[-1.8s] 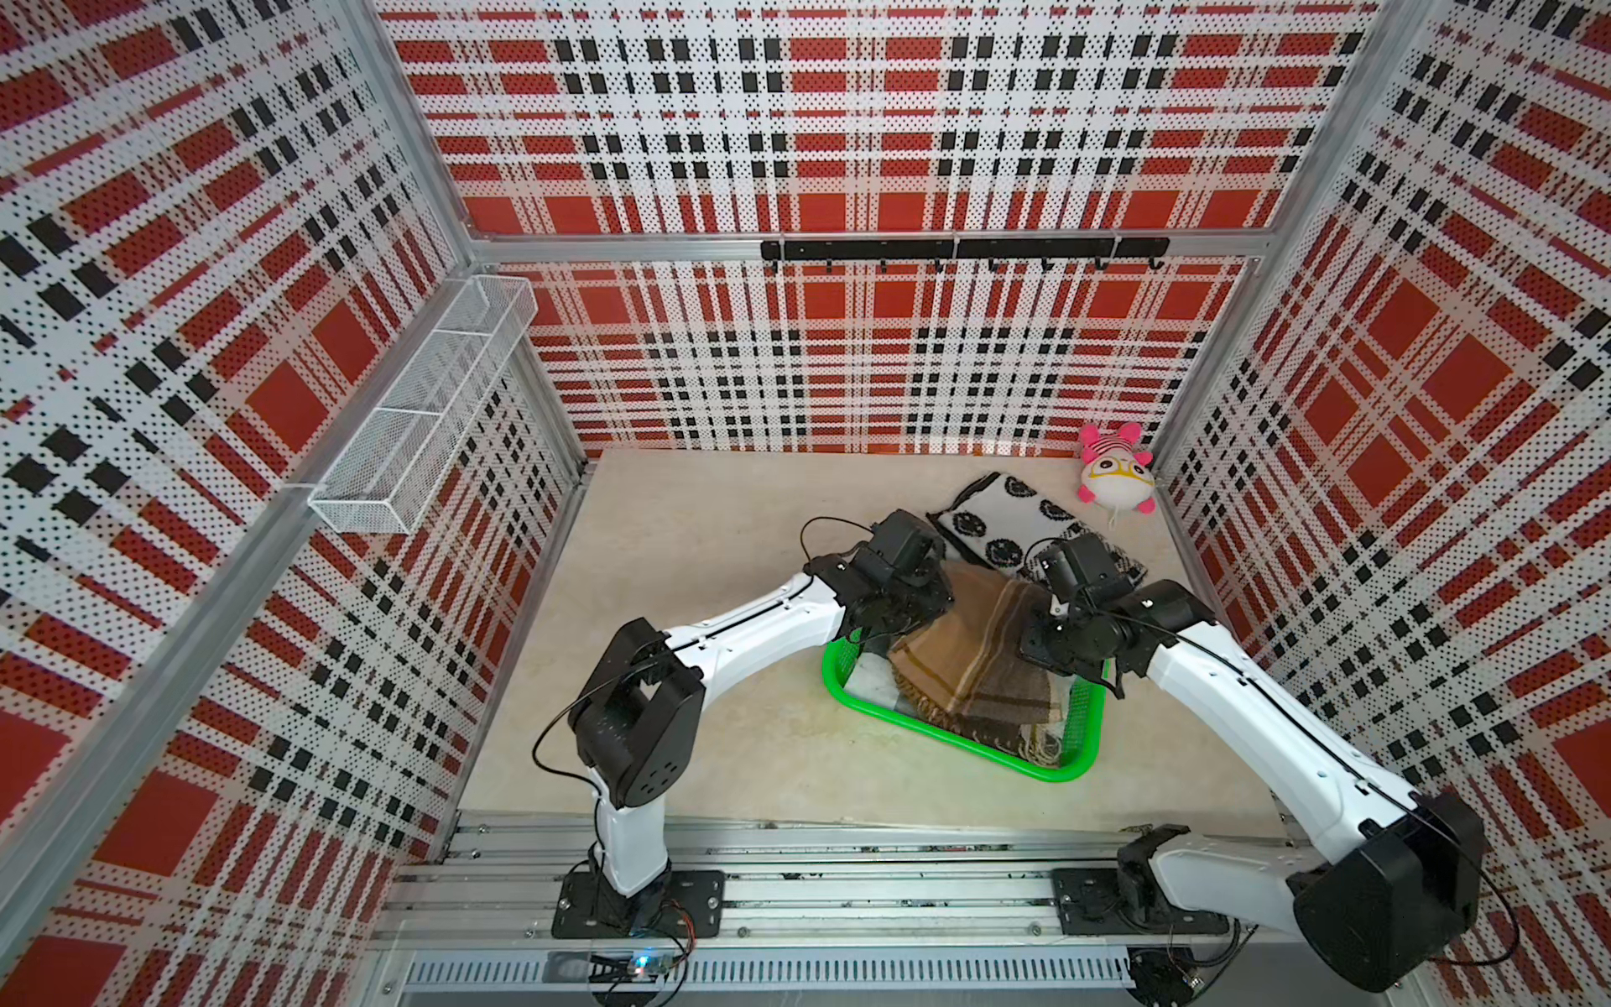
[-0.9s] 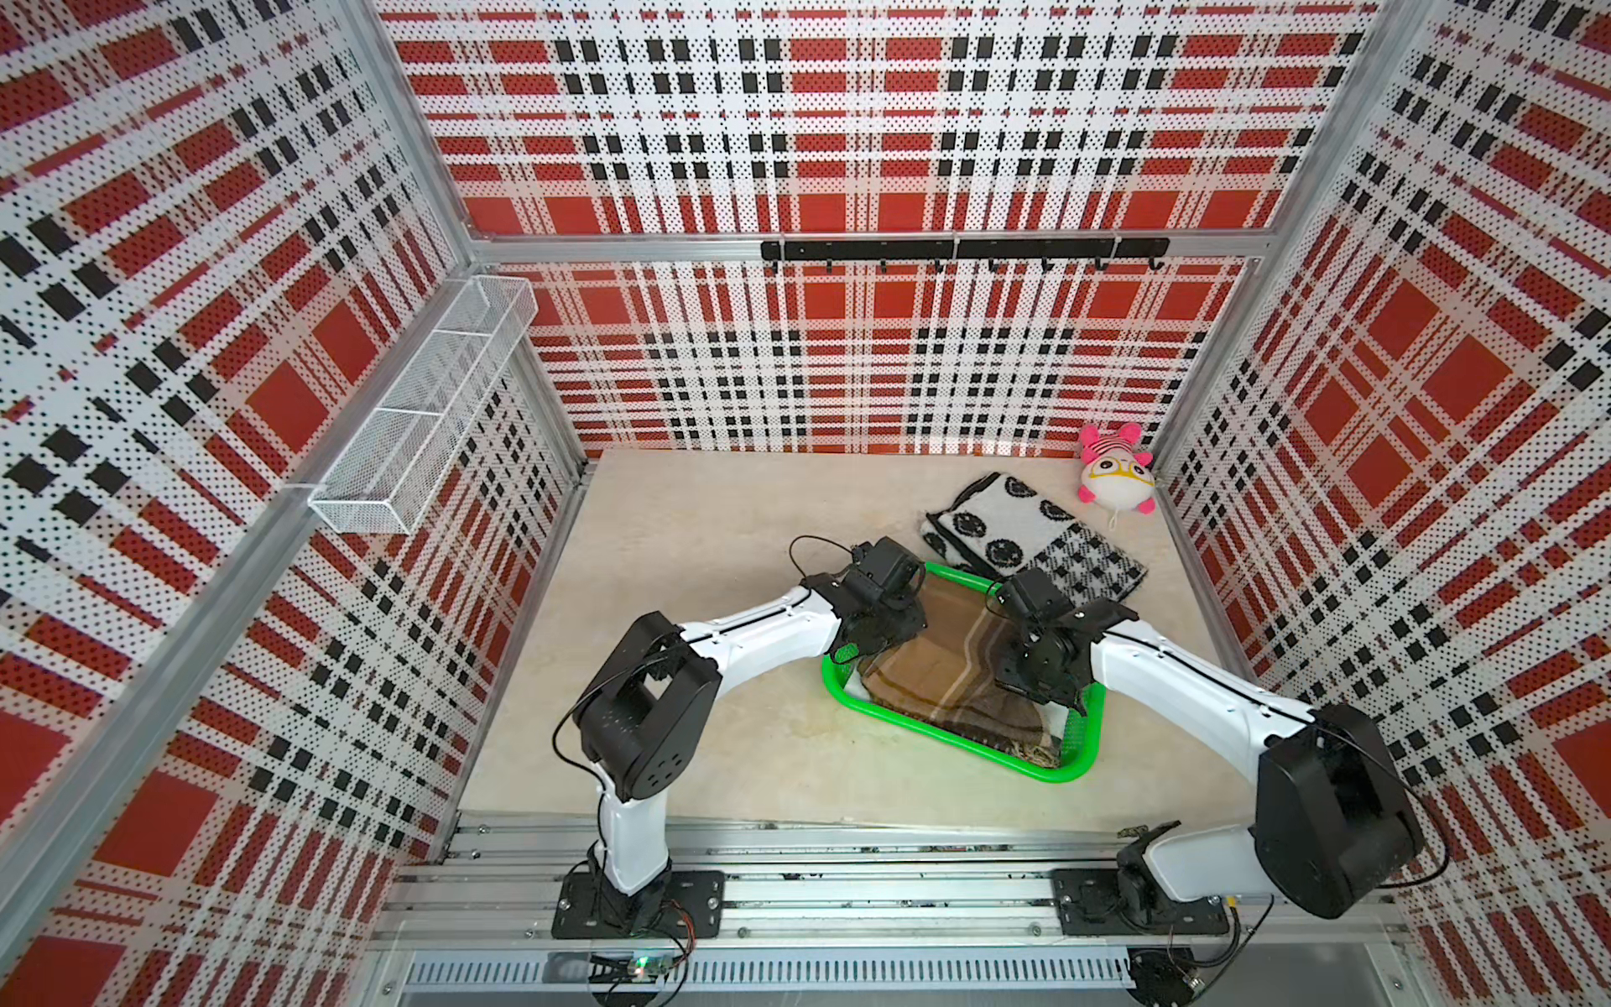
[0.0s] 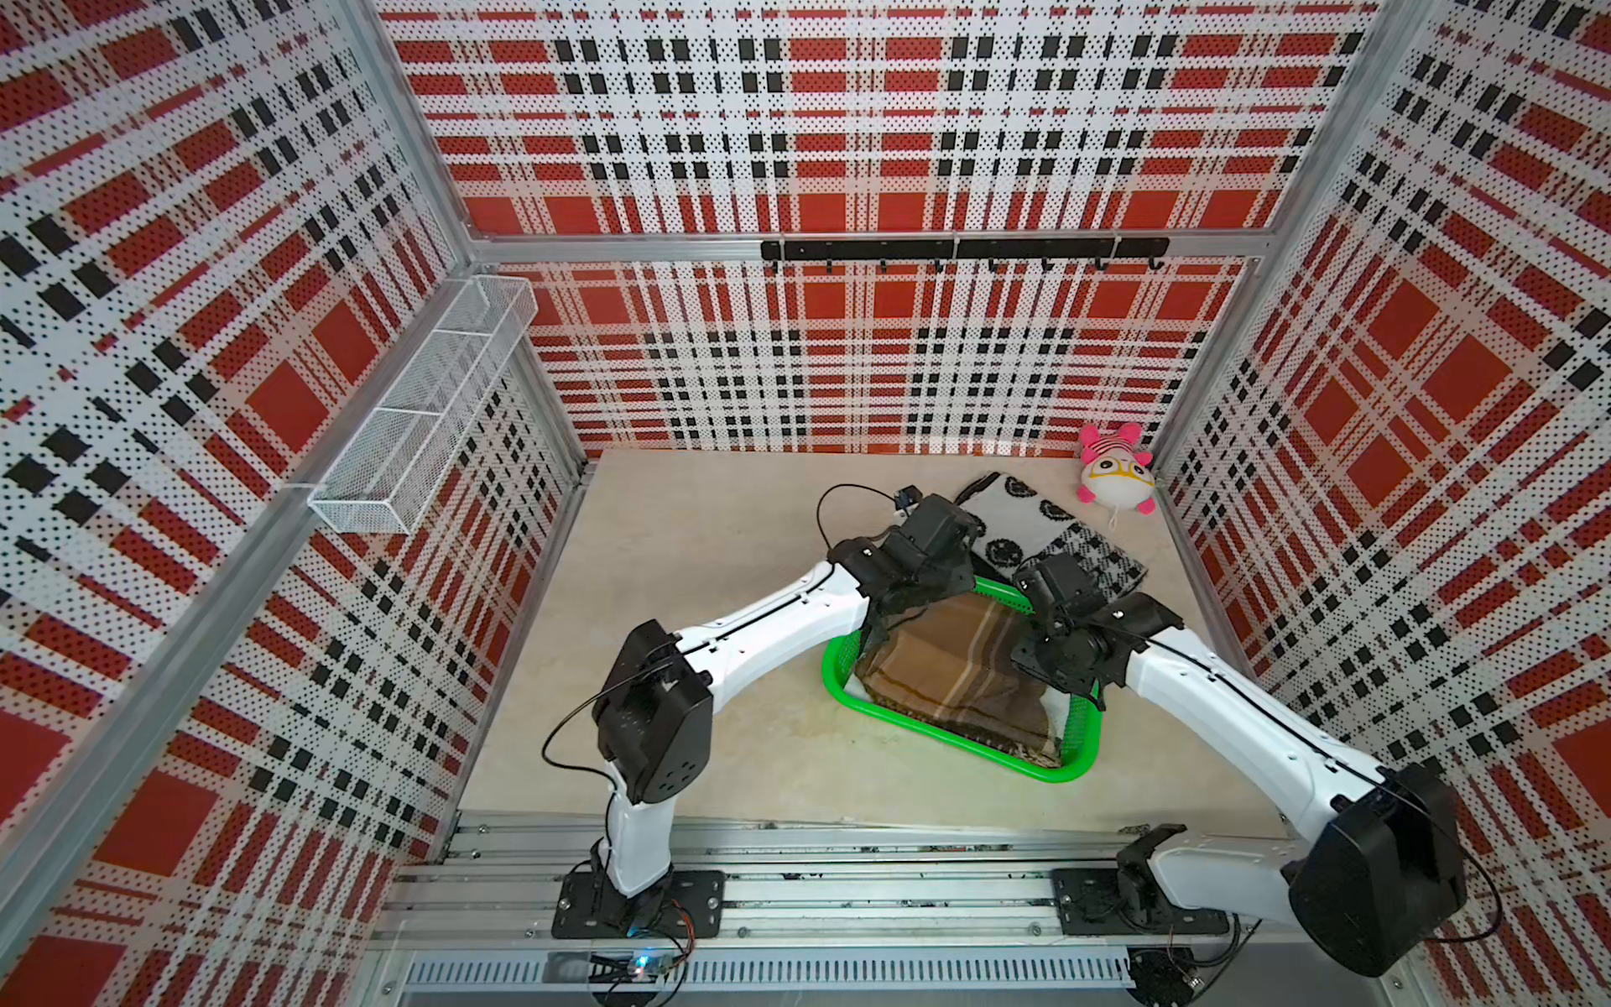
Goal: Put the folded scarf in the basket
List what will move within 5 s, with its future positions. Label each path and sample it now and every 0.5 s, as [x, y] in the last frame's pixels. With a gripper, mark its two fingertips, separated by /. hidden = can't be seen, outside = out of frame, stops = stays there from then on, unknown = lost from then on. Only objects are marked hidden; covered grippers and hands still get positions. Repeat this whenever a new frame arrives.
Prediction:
green plastic basket: [967, 672] [962, 671] [955, 667] [920, 648] [827, 621] [757, 609] [742, 607] stops
brown plaid folded scarf: [962, 667] [957, 667] [951, 664] [919, 647] [823, 621] [754, 609] [739, 607] stops
black and white patterned folded scarf: [1032, 554] [1032, 554] [1032, 554] [1032, 554] [1032, 554] [1026, 574] [1013, 626] [1005, 666] stops
robot's left gripper: [945, 575]/[963, 569] [914, 643]/[928, 639] [893, 618]/[912, 609] [849, 595]/[867, 585] [719, 591]/[736, 578] [623, 593]/[642, 577] [772, 519]/[795, 506] [900, 576]/[938, 565] [922, 601]/[966, 595] [907, 636]/[965, 634] [907, 657]/[961, 655]
robot's right gripper: [1023, 658]/[1042, 667] [1014, 696]/[1049, 715] [1024, 651]/[1066, 675] [1034, 637]/[1076, 661] [1021, 557]/[1058, 582] [965, 519]/[996, 539] [935, 598]/[970, 613] [937, 666]/[984, 679] [1030, 632]/[1083, 666] [1083, 631]/[1138, 675] [1083, 631]/[1139, 675]

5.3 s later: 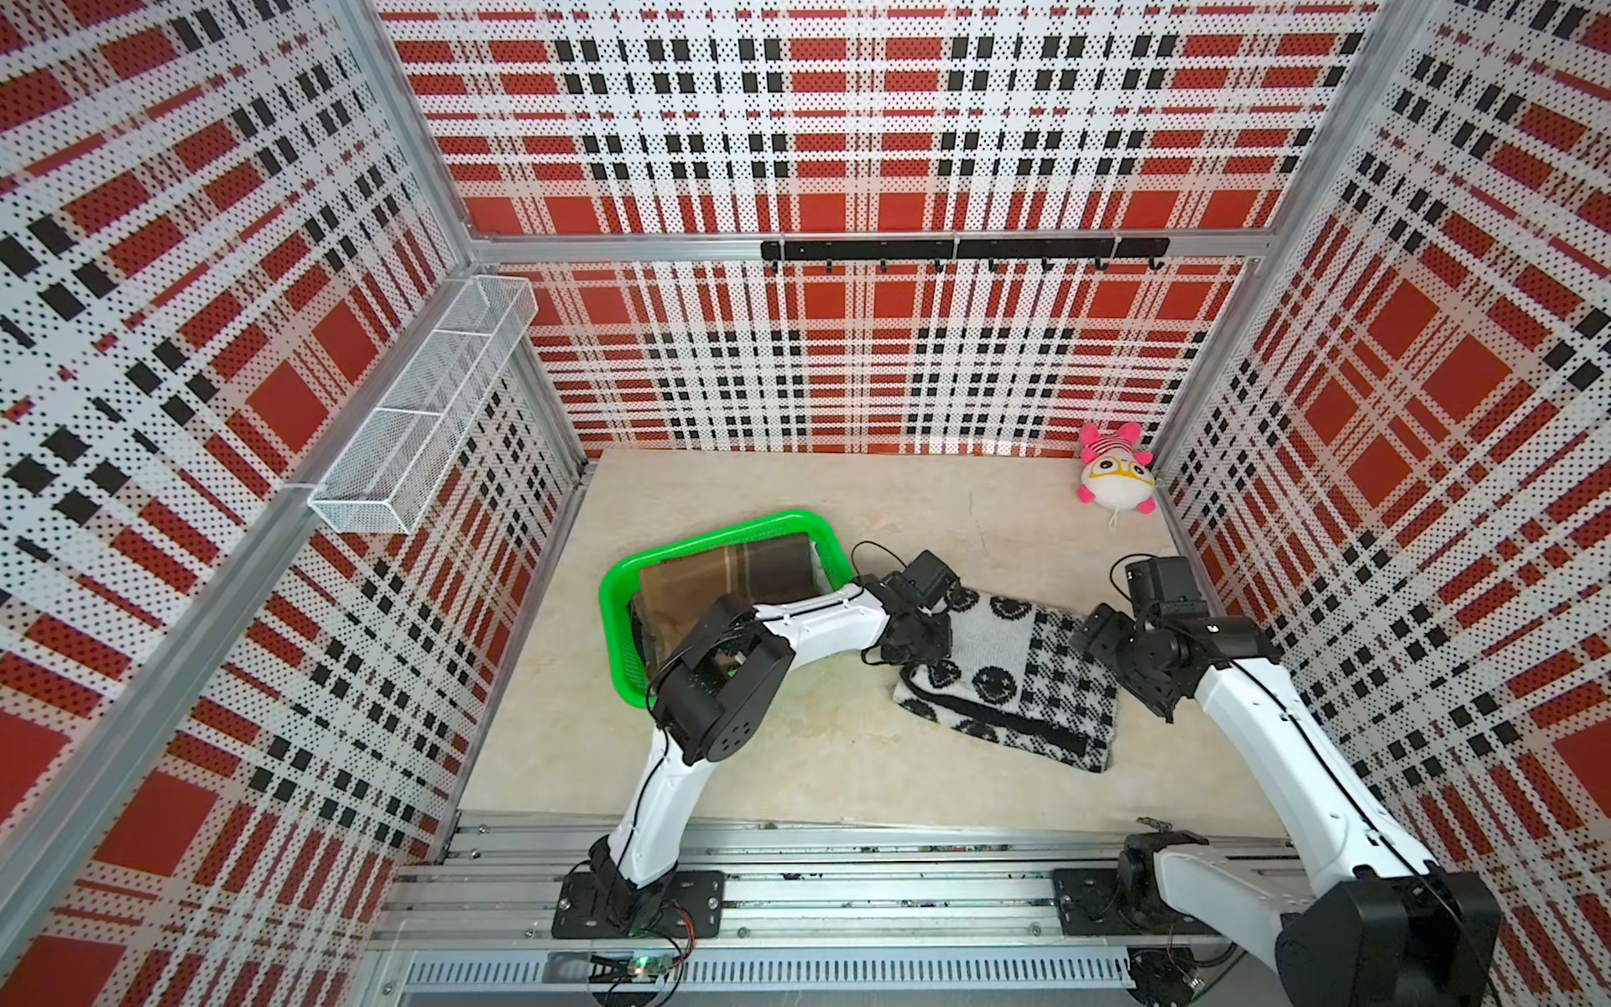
black and white patterned folded scarf: [1012, 677] [999, 655] [994, 647] [997, 644] [997, 624] [979, 564] [857, 548] [747, 573] [730, 593] [730, 601] [732, 606]
robot's left gripper: [935, 655]/[937, 655] [918, 628]/[922, 627] [919, 628]/[923, 627] [929, 625]/[934, 625] [951, 605]/[956, 605] [930, 545]/[935, 544] [764, 535]/[769, 532] [659, 576]/[663, 572] [643, 614]/[647, 610] [648, 626]/[652, 623] [644, 640]/[657, 629]
robot's right gripper: [1083, 640]/[1138, 685] [1069, 665]/[1116, 713] [1065, 664]/[1097, 700] [1056, 675]/[1066, 686] [1074, 653]/[1076, 654] [1049, 560]/[1051, 562] [892, 513]/[895, 515] [800, 538]/[803, 539] [788, 560]/[791, 561] [807, 578]/[810, 579] [821, 596]/[824, 597]

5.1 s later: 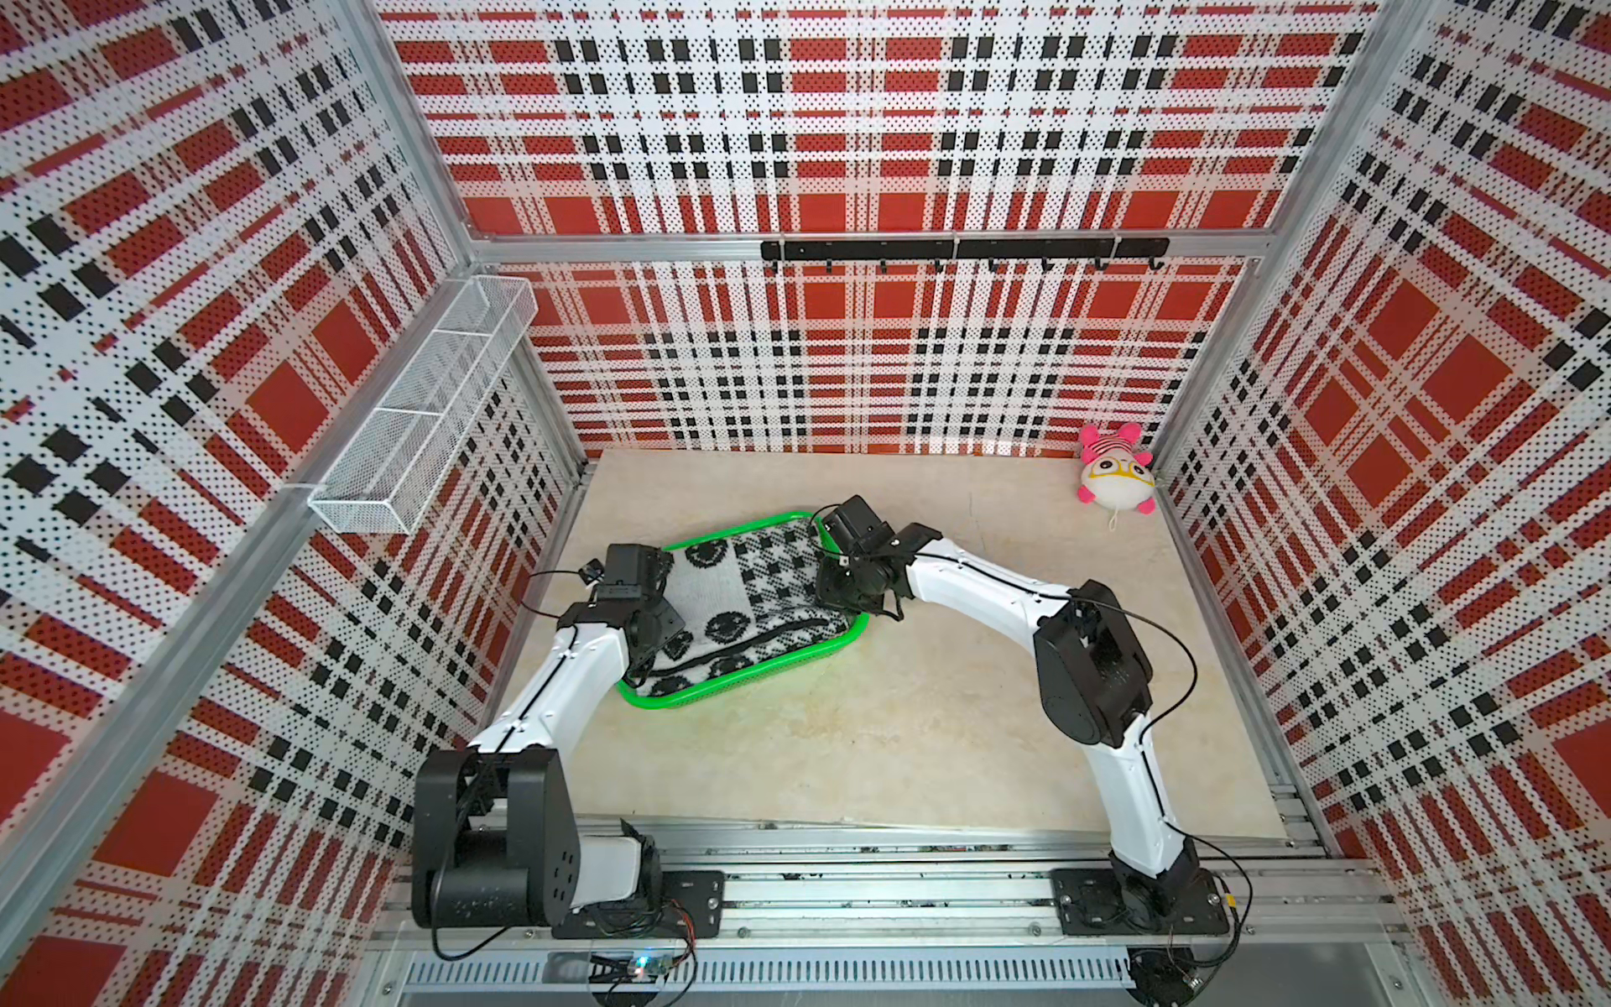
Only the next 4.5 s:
green plastic basket: [733, 607] [766, 607] [836, 618] [856, 622] stops
black and white patterned folded scarf: [733, 607] [763, 604] [833, 618] [851, 622] stops
robot's left gripper: [639, 643]/[662, 625] [630, 609]/[669, 578] [649, 593]/[686, 564] [649, 575]/[704, 538] [604, 586]/[664, 558] [608, 600]/[669, 577] [595, 614]/[658, 590] stops
robot's right gripper: [825, 600]/[828, 601] [849, 596]/[872, 605] [924, 625]/[949, 638] [967, 539]/[1022, 571] [1097, 529]/[1163, 562] [1088, 588]/[1153, 611] [1087, 588]/[1151, 606] [1068, 591]/[1131, 601] stops

